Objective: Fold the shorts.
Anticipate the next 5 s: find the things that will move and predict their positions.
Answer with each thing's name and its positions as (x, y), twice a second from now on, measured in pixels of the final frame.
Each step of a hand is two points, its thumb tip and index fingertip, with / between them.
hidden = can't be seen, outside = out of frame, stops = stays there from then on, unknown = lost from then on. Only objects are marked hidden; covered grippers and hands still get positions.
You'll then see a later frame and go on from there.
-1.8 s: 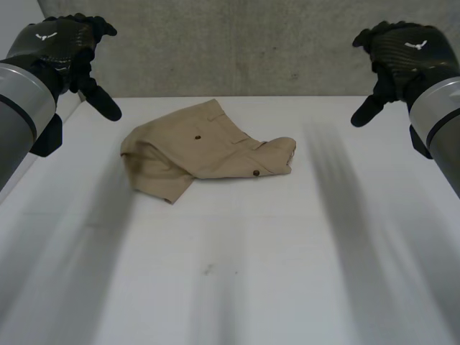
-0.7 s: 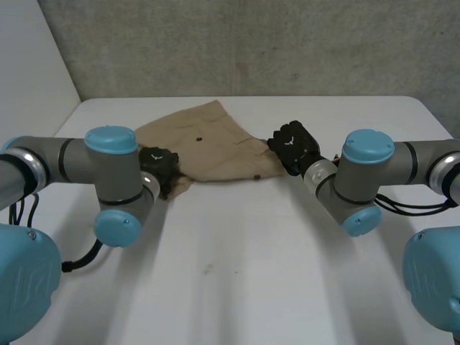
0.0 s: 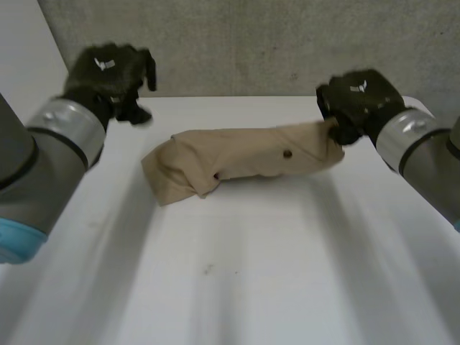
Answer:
tan shorts: (234, 158) (254, 169) (262, 176) (290, 196) (253, 219) (253, 219) (253, 219) (253, 219) (229, 189) (210, 167) (217, 174)
left robot hand: (149, 119)/(153, 88) (170, 198)/(179, 159) (165, 186)/(173, 166) (142, 129)/(146, 108) (168, 162)/(167, 114) (207, 204)/(216, 161) (247, 245)/(265, 209) (286, 286)/(315, 257) (200, 188)/(214, 166) (133, 122)/(136, 103) (145, 183)/(153, 149)
right robot hand: (336, 137)/(326, 117) (372, 172)/(364, 152) (372, 172)/(363, 152) (434, 98)/(427, 75) (326, 149)/(323, 90) (337, 167)/(328, 107) (348, 184)/(333, 125) (359, 202)/(339, 142) (357, 206)/(337, 147) (348, 211)/(328, 155) (311, 227)/(292, 180)

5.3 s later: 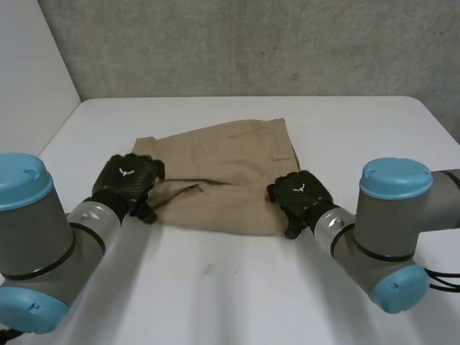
tan shorts: (221, 179) (221, 176) (221, 174) (224, 176) (228, 180) (228, 179) (225, 179) (217, 191) (213, 187) (209, 183) (222, 203)
left robot hand: (152, 220)/(162, 177) (144, 217)/(154, 184) (137, 213)/(146, 191) (137, 212)/(147, 191) (134, 201)/(142, 183) (133, 201)/(141, 182) (125, 207)/(133, 189) (113, 241)/(123, 221) (118, 216)/(126, 198) (124, 191)/(128, 175) (124, 237)/(131, 219)
right robot hand: (290, 236)/(271, 196) (299, 223)/(282, 188) (309, 210)/(294, 180) (313, 220)/(298, 187) (319, 242)/(306, 202) (314, 232)/(299, 194) (326, 208)/(308, 171) (336, 236)/(312, 192) (324, 228)/(303, 189) (312, 219)/(293, 186) (336, 241)/(309, 211)

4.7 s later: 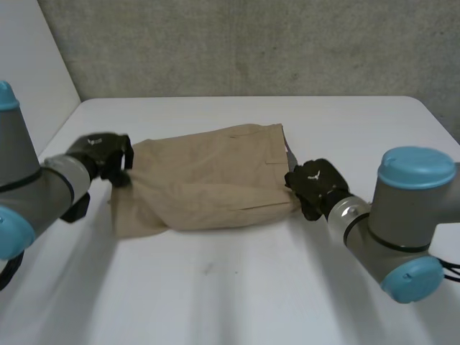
tan shorts: (208, 181) (231, 217) (243, 222) (246, 205) (248, 192) (248, 191) (248, 190) (248, 190) (248, 189) (268, 196) (258, 200)
left robot hand: (126, 181)/(129, 165) (122, 275)/(132, 254) (133, 270)/(147, 240) (153, 200)/(168, 156) (168, 145)/(183, 90) (158, 151)/(172, 93) (148, 158)/(161, 97) (146, 187)/(159, 124) (151, 204)/(163, 141) (147, 202)/(159, 136) (173, 182)/(186, 116)
right robot hand: (308, 216)/(290, 185) (355, 259)/(323, 229) (363, 242)/(332, 204) (345, 185)/(325, 133) (332, 141)/(320, 78) (338, 146)/(325, 84) (343, 152)/(330, 90) (351, 199)/(336, 146) (347, 208)/(337, 181) (348, 164)/(331, 137) (303, 167)/(283, 119)

